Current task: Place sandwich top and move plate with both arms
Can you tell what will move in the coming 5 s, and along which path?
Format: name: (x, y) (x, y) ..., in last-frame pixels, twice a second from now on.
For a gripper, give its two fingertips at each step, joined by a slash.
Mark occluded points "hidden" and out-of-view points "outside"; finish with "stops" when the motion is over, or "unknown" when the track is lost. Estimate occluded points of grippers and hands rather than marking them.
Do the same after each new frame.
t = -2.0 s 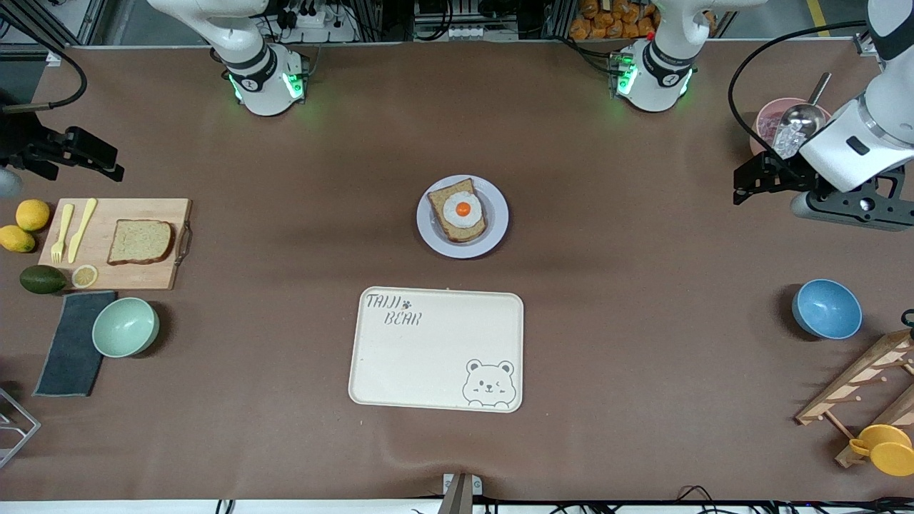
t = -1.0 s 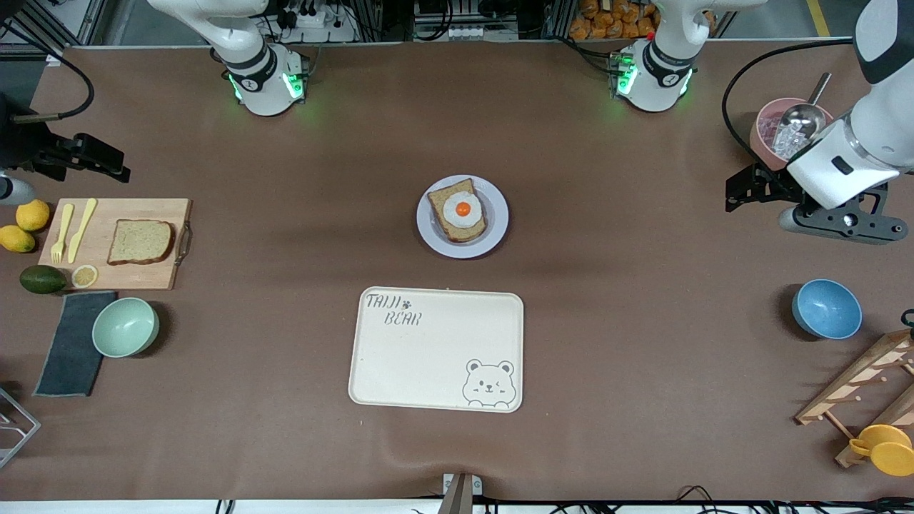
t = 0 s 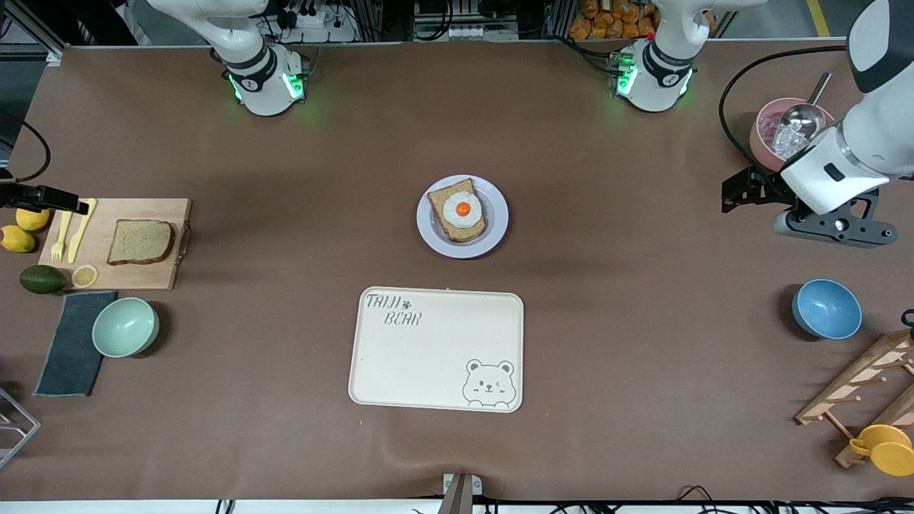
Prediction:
plain bread slice: (141, 241) (141, 241) (141, 241) (141, 241) (141, 241) (141, 241) (141, 241) (148, 243) (176, 246) (221, 250) (282, 250)
robot's left gripper: (726, 208)/(781, 218) (725, 209)/(780, 218) (724, 210)/(779, 220) (723, 211)/(778, 220) (722, 212)/(777, 221) (711, 213)/(762, 222) (697, 222)/(740, 231) (686, 227)/(728, 236) stops
robot's right gripper: (43, 208)/(85, 210) (56, 222)/(93, 220) (80, 234)/(109, 230) (95, 243)/(118, 237) (101, 246)/(121, 241) (107, 245)/(122, 243) (115, 246)/(119, 245) (123, 245)/(124, 244) (142, 251)/(144, 251) (188, 255)/(190, 255) (254, 254)/(256, 254)

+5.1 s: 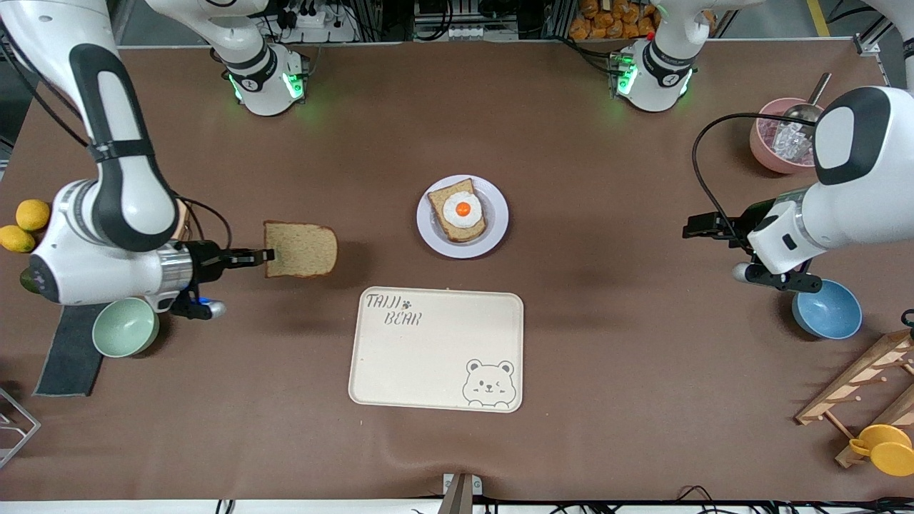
plain bread slice: (300, 250) (355, 239) (408, 226) (449, 216) (455, 213) (462, 210) stops
robot's left gripper: (686, 234)/(728, 242) (644, 237)/(676, 248) (601, 243)/(629, 253) (556, 237)/(583, 247) (518, 227)/(543, 237) (510, 225)/(532, 233) (505, 222)/(527, 228) (499, 221)/(521, 225) (494, 217)/(515, 221) stops
robot's right gripper: (269, 253)/(271, 254) (325, 244)/(327, 244) (379, 229)/(381, 229) (424, 214)/(427, 214) (440, 208)/(442, 208) (433, 209)/(442, 209) (404, 212)/(435, 217) (321, 220)/(357, 231) (199, 230)/(237, 240) (110, 206)/(153, 218) (29, 163)/(85, 176)

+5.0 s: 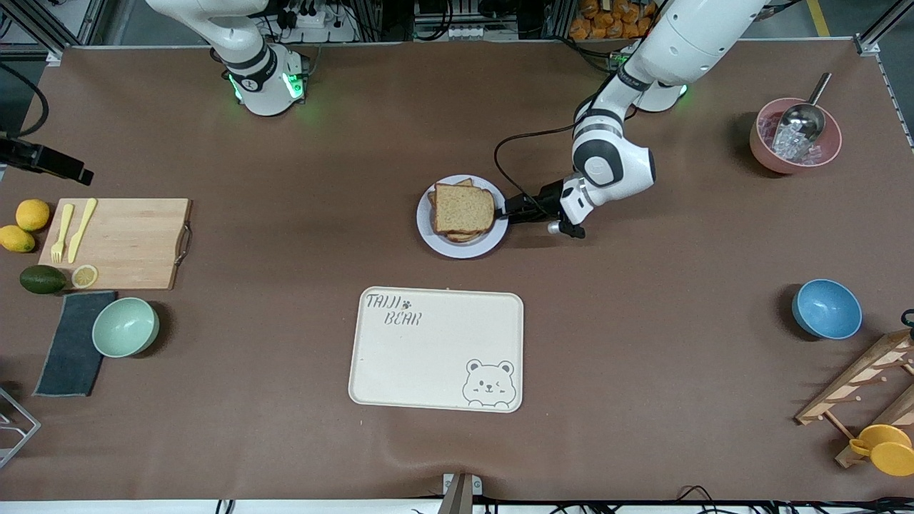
plain bread slice: (463, 210) (459, 214) (453, 215) (450, 218) (446, 223) (440, 221) (435, 223) (442, 266) (439, 306) (435, 337) (433, 351)
round pale lavender plate: (463, 216) (458, 217) (453, 217) (453, 220) (450, 224) (443, 223) (438, 226) (444, 266) (439, 305) (435, 335) (435, 349)
bread slice with fried egg: (458, 211) (453, 211) (449, 211) (448, 214) (446, 217) (439, 216) (433, 218) (438, 258) (433, 297) (428, 327) (428, 340)
robot's left gripper: (496, 216)/(510, 220) (493, 214)/(496, 214) (488, 212)/(490, 213) (487, 218)/(489, 219) (484, 221)/(485, 221) (482, 220)/(483, 221) (474, 223)/(475, 224) (489, 264)/(489, 265) (491, 304)/(491, 304) (476, 328)/(476, 328) (473, 340)/(474, 340)
robot's right gripper: (31, 164)/(88, 177) (6, 166)/(67, 179) stops

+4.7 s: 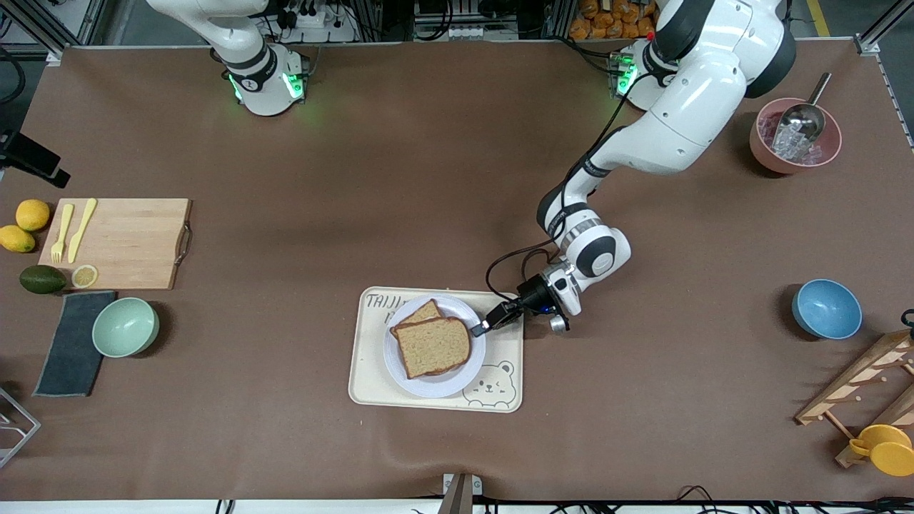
robot's left gripper: (474, 335)/(474, 335) (474, 341)/(475, 342) (477, 342)/(483, 346) (501, 356)/(512, 361) (523, 361)/(544, 366) (540, 357)/(567, 364) (560, 353)/(591, 364) (571, 344)/(600, 358) (593, 331)/(624, 346) (633, 304)/(666, 318) (670, 274)/(708, 285)

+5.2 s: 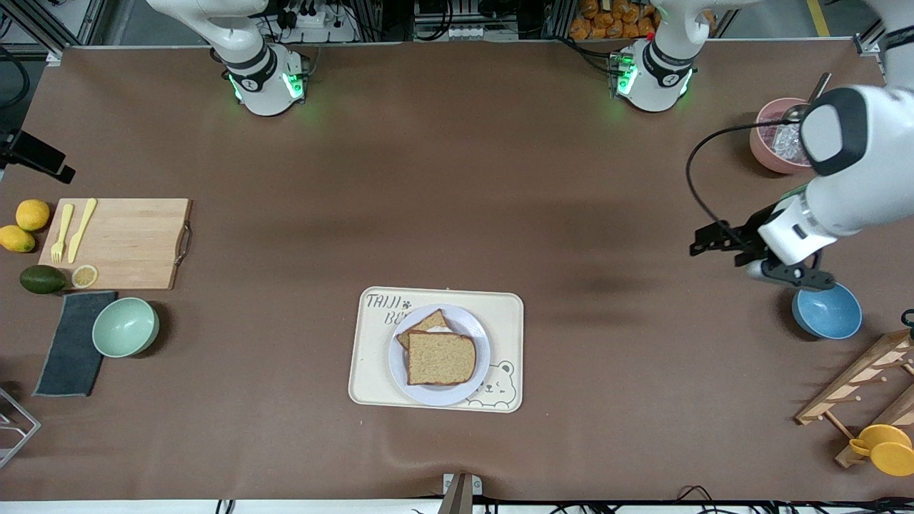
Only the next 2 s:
robot's left gripper: (693, 252)/(734, 262) (728, 217)/(779, 223) (737, 185)/(795, 193) stops

